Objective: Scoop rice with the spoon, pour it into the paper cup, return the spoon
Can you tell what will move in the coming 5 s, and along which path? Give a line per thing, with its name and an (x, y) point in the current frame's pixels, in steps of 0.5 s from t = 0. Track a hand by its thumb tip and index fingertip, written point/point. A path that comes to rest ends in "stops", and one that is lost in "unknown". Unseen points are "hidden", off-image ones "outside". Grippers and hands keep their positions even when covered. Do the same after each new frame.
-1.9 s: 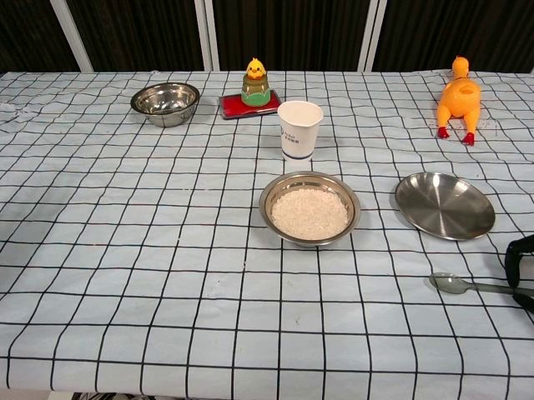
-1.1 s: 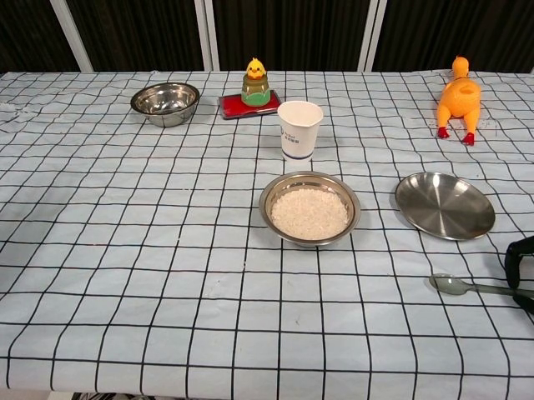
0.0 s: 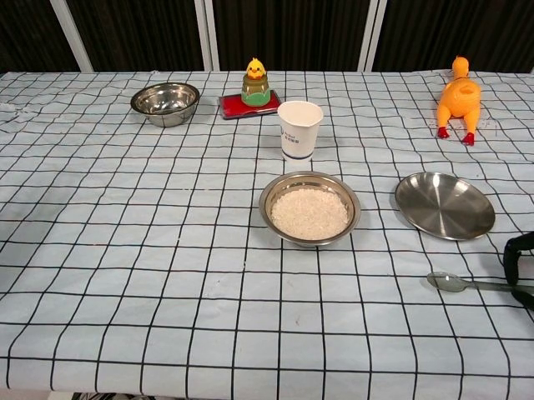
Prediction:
translucent grey plastic spoon: (480, 284) (446, 204) (393, 156) (362, 167) (342, 174) (349, 173) (359, 185) (361, 202) stops
right robot hand: (515, 293)/(511, 283) (482, 211)/(479, 199) (430, 153)/(426, 141) (394, 159)/(388, 147) (370, 162)/(363, 149) (375, 159)/(368, 146) (384, 173)/(377, 161) (390, 198)/(383, 185) (390, 200)/(384, 188) stops

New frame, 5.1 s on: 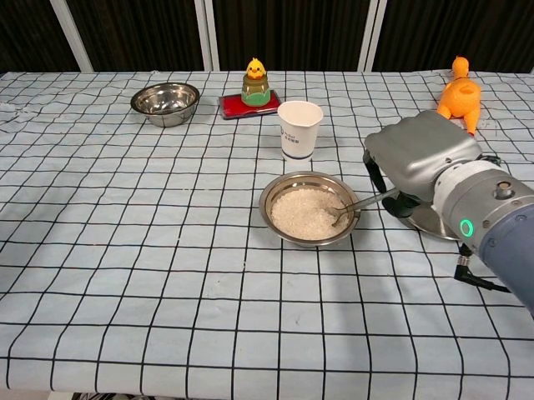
translucent grey plastic spoon: (360, 204) (355, 199) (353, 199) (356, 204) (358, 203) (356, 203) (347, 189) (330, 131) (338, 84) (358, 90) (353, 99)
right robot hand: (387, 202)/(383, 190) (382, 197)/(378, 186) (382, 197)/(379, 185) (387, 202)/(384, 192) (389, 202)/(386, 191) (386, 202)/(385, 192) (378, 191)/(376, 179) (362, 135)/(361, 124) (366, 87)/(366, 77) (385, 91)/(384, 81) (379, 100)/(377, 89)

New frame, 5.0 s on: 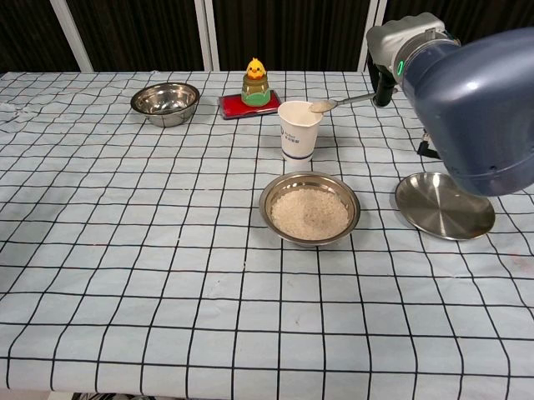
translucent grey plastic spoon: (352, 100) (345, 97) (334, 99) (321, 97) (328, 89) (352, 72) (423, 108) (480, 187) (489, 208) (481, 211) (478, 212)
right robot hand: (378, 101)/(376, 90) (375, 94)/(371, 83) (363, 90)/(357, 78) (344, 83)/(337, 72) (353, 74)/(346, 62) (384, 59)/(378, 47) (462, 101)/(458, 86) (521, 185)/(519, 171) (527, 204)/(512, 176) (532, 198)/(508, 153) outside

